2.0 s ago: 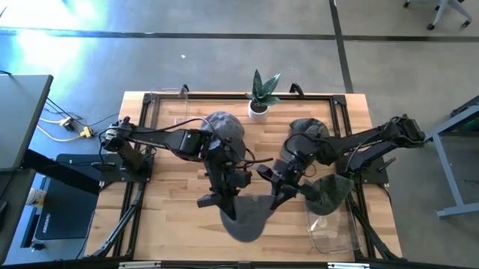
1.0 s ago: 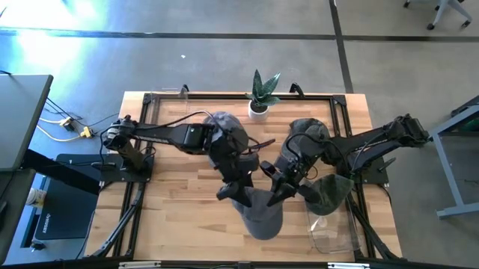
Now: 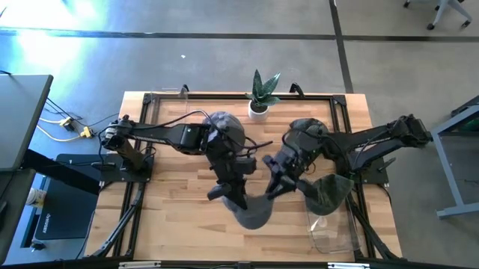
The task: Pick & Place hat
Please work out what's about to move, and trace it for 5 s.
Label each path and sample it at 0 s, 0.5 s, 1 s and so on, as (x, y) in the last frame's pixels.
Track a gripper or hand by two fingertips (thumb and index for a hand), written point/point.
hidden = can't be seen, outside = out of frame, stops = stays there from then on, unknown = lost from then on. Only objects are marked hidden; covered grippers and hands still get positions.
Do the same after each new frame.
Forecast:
gray baseball cap: (249, 209) (223, 151) (203, 116) (178, 92) (164, 85) (168, 95) (169, 97) (169, 100) (170, 102) (169, 99) (169, 98)
human hand: outside outside outside outside outside (126, 268)/(121, 259) (128, 268)/(124, 256) (131, 268)/(127, 259) (135, 267)/(130, 261) (140, 259)/(135, 251) (140, 248)/(137, 235)
robot's left gripper: (247, 208)/(247, 208) (227, 153)/(227, 153) (198, 102)/(198, 102) (170, 72)/(170, 72) (162, 70)/(162, 71) (171, 87)/(171, 87) (172, 89)/(172, 92) (174, 92)/(174, 92) (176, 100)/(176, 100) (181, 88)/(181, 89) (175, 88)/(174, 90)
robot's right gripper: (268, 199)/(265, 196) (281, 164)/(280, 160) (281, 138)/(282, 134) (283, 120)/(284, 117) (284, 115)/(286, 112) (285, 114)/(286, 111) (284, 113)/(286, 110) (284, 109)/(286, 106) (284, 111)/(285, 108) (283, 115)/(284, 111) (282, 118)/(283, 114)

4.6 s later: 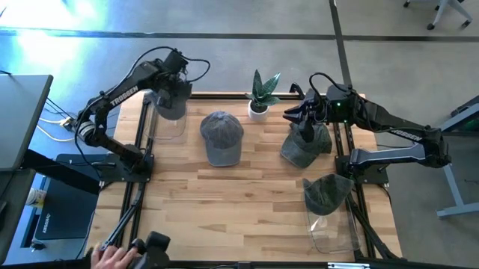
human hand: (141, 257)/(135, 249) (140, 245)/(137, 232) (131, 238)/(128, 223) (104, 252)/(101, 238) outside outside (152, 267)/(147, 261) outside outside outside outside
robot's left gripper: (178, 88)/(178, 89) (176, 86)/(175, 89) (176, 72)/(175, 81) (173, 51)/(175, 58) (182, 55)/(182, 55) (194, 91)/(194, 91) (191, 99)/(191, 99) (183, 83)/(183, 83) (199, 79)/(199, 79) (234, 119)/(234, 119) (235, 127)/(235, 127)
robot's right gripper: (283, 116)/(284, 113) (282, 118)/(283, 114) (282, 118)/(283, 114) (282, 117)/(283, 114) (283, 114)/(284, 110) (283, 111)/(285, 108) (283, 112)/(285, 109) (283, 115)/(284, 111) (283, 114)/(284, 110) (281, 131)/(284, 127) (310, 124)/(321, 121)

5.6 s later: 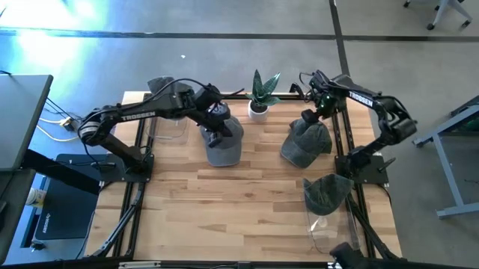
dark green baseball cap: (306, 143) (303, 147) (295, 157) (292, 163) (289, 168) (282, 168) (269, 161) (256, 153) (247, 157) (240, 164) (232, 171)
robot's left gripper: (232, 135)/(232, 135) (231, 136)/(231, 136) (231, 136)/(231, 136) (231, 137)/(231, 137) (233, 144)/(233, 144) (240, 137)/(240, 137) (246, 127)/(246, 127) (254, 132)/(250, 147) (253, 145)/(246, 159) (239, 162)/(238, 164) (221, 159)/(221, 159)
robot's right gripper: (313, 124)/(323, 119) (310, 131)/(319, 127) (304, 137)/(304, 137) (306, 138)/(307, 137) (298, 146)/(304, 143) (290, 162)/(290, 161) (270, 152)/(270, 152) (260, 146)/(260, 146) (259, 148)/(259, 148) (267, 154)/(267, 154) (270, 161)/(269, 160)

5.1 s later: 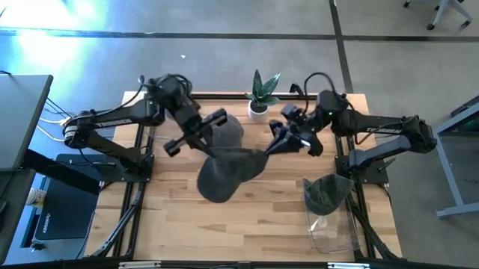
dark green baseball cap: (231, 173) (228, 164) (232, 157) (235, 152) (237, 147) (239, 147) (243, 151) (255, 152) (274, 163) (280, 173) (278, 173)
robot's left gripper: (217, 157)/(217, 157) (215, 137)/(215, 137) (220, 130)/(220, 130) (222, 127)/(222, 127) (226, 125)/(226, 125) (227, 125)/(227, 125) (230, 124)/(230, 124) (236, 118)/(235, 119) (250, 121)/(240, 130) (267, 141)/(257, 149) (265, 159)/(250, 164)
robot's right gripper: (268, 153)/(266, 152) (264, 134)/(255, 122) (276, 142)/(261, 130) (281, 141)/(265, 130) (274, 133)/(261, 119) (273, 142)/(260, 126) (274, 157)/(266, 150) (289, 158)/(288, 157) (283, 156)/(283, 155) (288, 162)/(288, 162) (292, 163)/(291, 163)

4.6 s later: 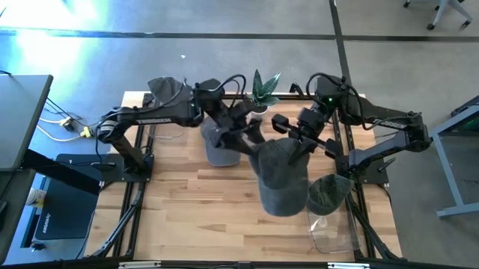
dark green baseball cap: (281, 175) (277, 173) (274, 171) (271, 169) (263, 170) (254, 171) (247, 180) (254, 174) (263, 177) (281, 189) (299, 201)
robot's left gripper: (267, 148)/(255, 154) (263, 161)/(250, 166) (252, 164)/(251, 165) (247, 161)/(247, 161) (249, 161)/(249, 161) (250, 166)/(250, 166) (248, 172)/(248, 172) (252, 163)/(252, 163) (252, 163)/(252, 163) (256, 156)/(252, 158) (254, 150)/(252, 155)
robot's right gripper: (288, 163)/(288, 163) (294, 163)/(294, 163) (305, 165)/(304, 165) (293, 161)/(292, 160) (292, 138)/(280, 129) (278, 144)/(263, 136) (271, 161)/(258, 154) (277, 174)/(264, 163) (271, 175)/(263, 168) (276, 174)/(275, 174) (304, 205)/(304, 205)

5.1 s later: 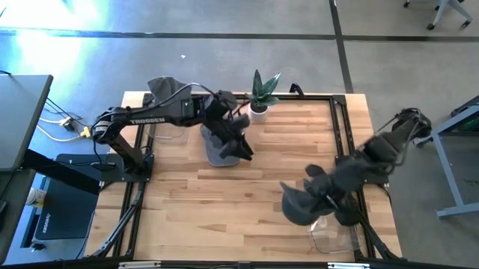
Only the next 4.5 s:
dark green baseball cap: (303, 203) (326, 204) (331, 205) (329, 206) (328, 203) (326, 201) (327, 199) (328, 198) stops
robot's left gripper: (253, 155)/(252, 160) (252, 176)/(252, 184) (259, 169)/(259, 177) (260, 166)/(261, 174) (260, 165)/(262, 173) (260, 166)/(261, 174) (260, 167)/(261, 175) (260, 167)/(261, 175) (259, 173)/(260, 181) (239, 188)/(241, 196)
robot's right gripper: (310, 211)/(310, 211) (335, 216)/(335, 215) (335, 224)/(335, 224) (326, 211)/(325, 210) (327, 205)/(326, 203) (331, 200)/(330, 190) (336, 187)/(337, 178) (328, 209)/(327, 200) (313, 196)/(315, 188) (296, 191)/(298, 184)

